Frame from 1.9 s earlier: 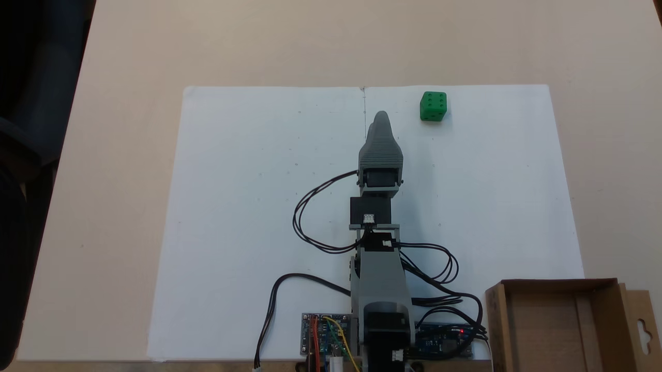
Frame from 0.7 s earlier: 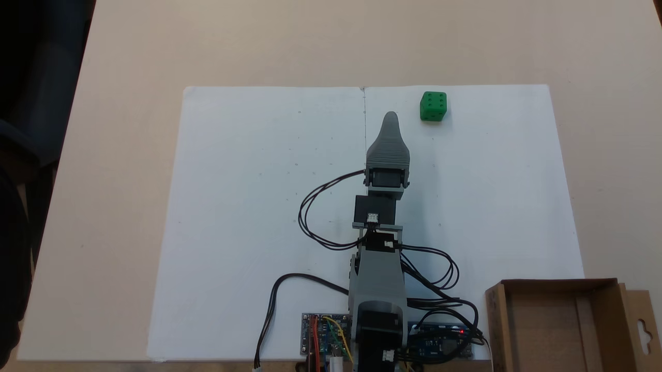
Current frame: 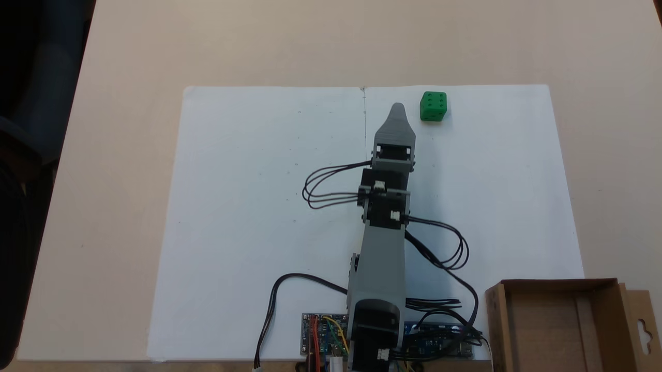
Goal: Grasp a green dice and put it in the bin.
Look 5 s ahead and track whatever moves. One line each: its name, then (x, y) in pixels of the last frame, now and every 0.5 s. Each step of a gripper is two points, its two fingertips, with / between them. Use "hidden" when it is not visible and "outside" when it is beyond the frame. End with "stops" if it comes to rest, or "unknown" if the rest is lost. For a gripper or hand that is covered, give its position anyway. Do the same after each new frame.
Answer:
gripper: (404, 76)/(396, 98) (412, 24)/(402, 62) outside/(418, 43) (462, 7)/(446, 47) (467, 20)/(444, 52) (472, 33)/(448, 63) (466, 47)/(443, 75) (463, 47)/(441, 75) (466, 45)/(443, 73) (465, 48)/(443, 75) (467, 53)/(445, 79)

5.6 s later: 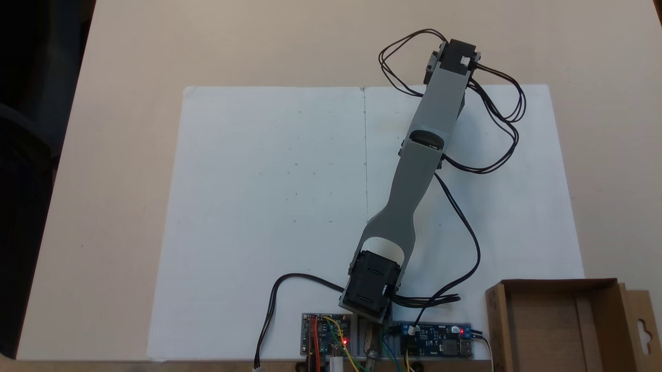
gripper: (463, 59)/(446, 79) (460, 58)/(444, 77) (457, 61)/(446, 74) (546, 65)/(531, 83) outside/(653, 184) outside outside/(654, 347) outside/(642, 333) outside (605, 16)/(571, 61) (444, 34)/(434, 74)

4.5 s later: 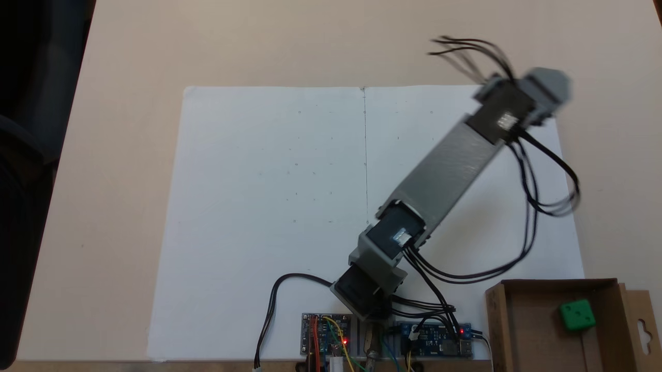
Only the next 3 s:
gripper: (605, 16)/(571, 61) (444, 34)/(434, 74) (392, 125)/(385, 155) (388, 124)/(382, 145) (389, 116)/(383, 130) (392, 117)/(385, 123) (392, 123)/(385, 122)

